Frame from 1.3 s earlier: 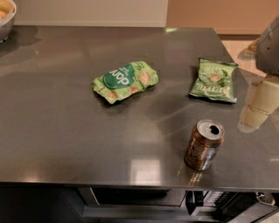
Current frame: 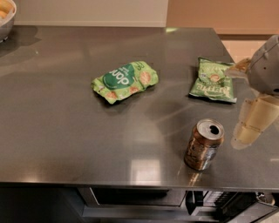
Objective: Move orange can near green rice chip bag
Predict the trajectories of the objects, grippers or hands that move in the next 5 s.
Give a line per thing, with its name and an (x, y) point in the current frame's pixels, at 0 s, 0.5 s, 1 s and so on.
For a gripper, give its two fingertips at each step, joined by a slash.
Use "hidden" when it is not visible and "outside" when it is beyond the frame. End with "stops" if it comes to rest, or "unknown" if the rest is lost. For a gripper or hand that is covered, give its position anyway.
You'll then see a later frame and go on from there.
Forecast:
orange soda can: (204, 145) (204, 145) (204, 145) (204, 145) (204, 145) (203, 142) (202, 140) (194, 124) (183, 108) (176, 97) (167, 90)
robot gripper: (225, 73)/(236, 146) (217, 86)/(234, 160) (210, 94)/(231, 169) (204, 98)/(227, 173) (200, 100)/(223, 176) (197, 109)/(213, 163) (194, 118)/(203, 150) (186, 105)/(193, 132) (176, 91)/(180, 114) (169, 81)/(173, 101) (161, 75)/(164, 94)

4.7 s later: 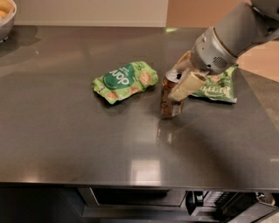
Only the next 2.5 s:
orange soda can: (173, 93) (164, 89) (158, 87) (153, 87) (151, 87) (150, 85)
robot gripper: (167, 78)/(170, 97) (158, 74)/(161, 92) (151, 72)/(154, 89) (147, 73)/(149, 89) (144, 73)/(146, 89) (143, 71)/(145, 88)

